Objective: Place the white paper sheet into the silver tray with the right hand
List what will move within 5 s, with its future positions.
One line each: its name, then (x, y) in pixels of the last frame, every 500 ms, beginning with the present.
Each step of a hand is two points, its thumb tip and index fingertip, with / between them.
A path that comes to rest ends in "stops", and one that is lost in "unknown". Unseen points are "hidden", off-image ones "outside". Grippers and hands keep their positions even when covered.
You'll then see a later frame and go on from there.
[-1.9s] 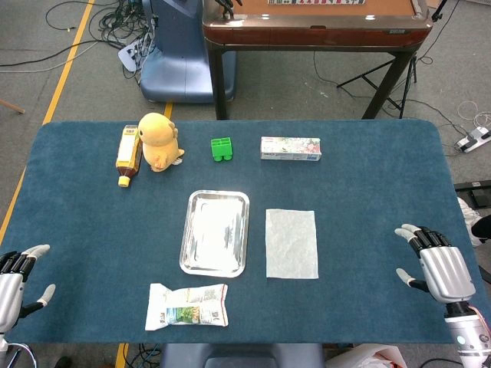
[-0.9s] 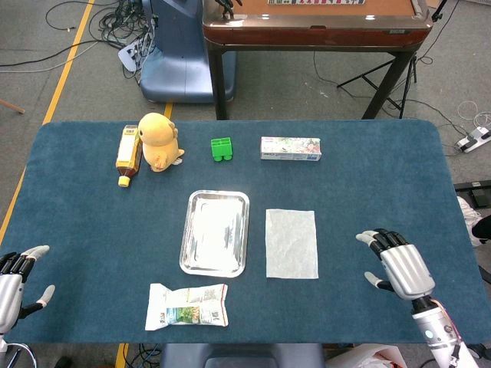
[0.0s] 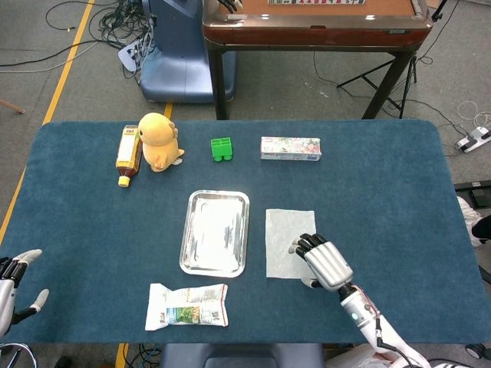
white paper sheet: (292, 244) (292, 244) (292, 244) (292, 243) (293, 239) (294, 236) (295, 233) (297, 228) (301, 222) (302, 209) (283, 201)
left robot hand: (47, 291)/(41, 251) (46, 292)/(40, 252) (44, 292)/(38, 253) (42, 293)/(36, 254) (42, 293)/(35, 254) (43, 292)/(38, 253) (44, 292)/(38, 254) (44, 292)/(38, 254) (44, 292)/(38, 254) (43, 293)/(37, 254) (39, 296)/(32, 257)
right robot hand: (302, 279)/(290, 251) (287, 280)/(275, 254) (276, 280)/(263, 255) (273, 279)/(260, 254) (274, 274)/(263, 251) (275, 267)/(269, 250) (276, 262)/(272, 251) (278, 256)/(276, 247) (290, 247)/(288, 241) (290, 218)/(288, 212) (265, 191)/(262, 186)

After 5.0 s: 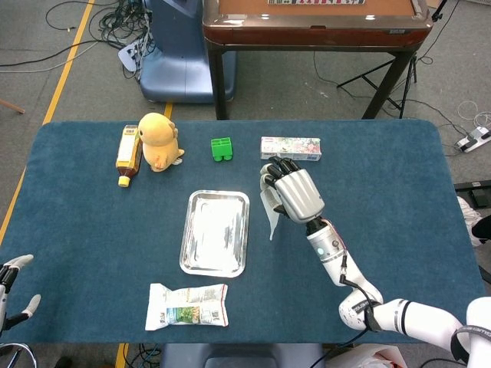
white paper sheet: (283, 201) (263, 200) (241, 220) (231, 231) (231, 240) stops
left robot hand: (39, 296)/(32, 257) (40, 296)/(34, 257) (42, 297)/(36, 257) (43, 298)/(38, 259) (44, 299)/(38, 260) (42, 300)/(37, 261) (43, 300)/(37, 260) (40, 301)/(35, 262) (34, 305)/(27, 265) (29, 308)/(21, 268) (28, 308)/(20, 268)
right robot hand: (265, 191)/(262, 186) (246, 196)/(244, 190) (232, 229)/(229, 224) (228, 250)/(224, 245) (232, 262)/(225, 256) (236, 266)/(224, 250) (241, 251)/(231, 239) (233, 246)/(222, 238) (217, 246)/(207, 238) (212, 245)/(202, 237) (211, 240)/(202, 232)

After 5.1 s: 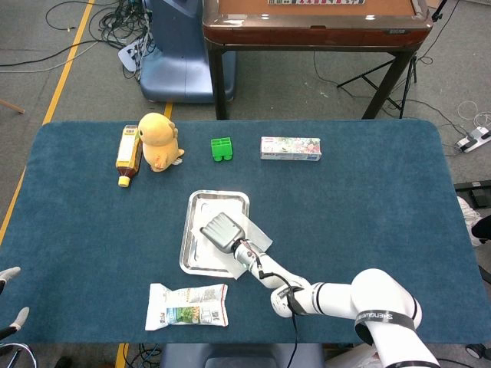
white paper sheet: (231, 241) (232, 240) (233, 235) (232, 235) (231, 235) (227, 235) (222, 235) (219, 234) (217, 233) (213, 234) (213, 234)
right robot hand: (211, 238)/(202, 231) (219, 231)/(210, 222) (226, 224)/(217, 215) (235, 233)/(226, 225) (247, 248)/(238, 241) (242, 256)/(232, 248) (232, 259)/(223, 251) (225, 256)/(216, 249) (220, 252)/(211, 245) (215, 253)/(205, 245) (213, 246)/(203, 238)

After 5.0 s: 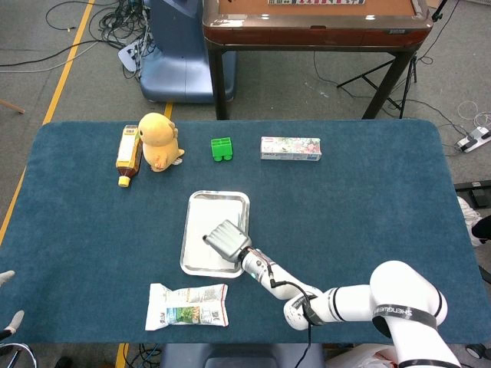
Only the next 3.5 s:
left robot hand: (22, 312)/(14, 273) (21, 312)/(13, 273) (21, 312)/(13, 273) (23, 311)/(14, 272) (25, 310)/(16, 271) (26, 310)/(18, 270) (25, 304)/(16, 265) (32, 294)/(25, 255)
right robot hand: (213, 246)/(203, 238) (223, 232)/(213, 224) (220, 236)/(211, 228) (224, 236)/(215, 229) (228, 237)/(219, 229) (228, 236)/(219, 228) (256, 215)/(247, 205) (333, 220)/(319, 196)

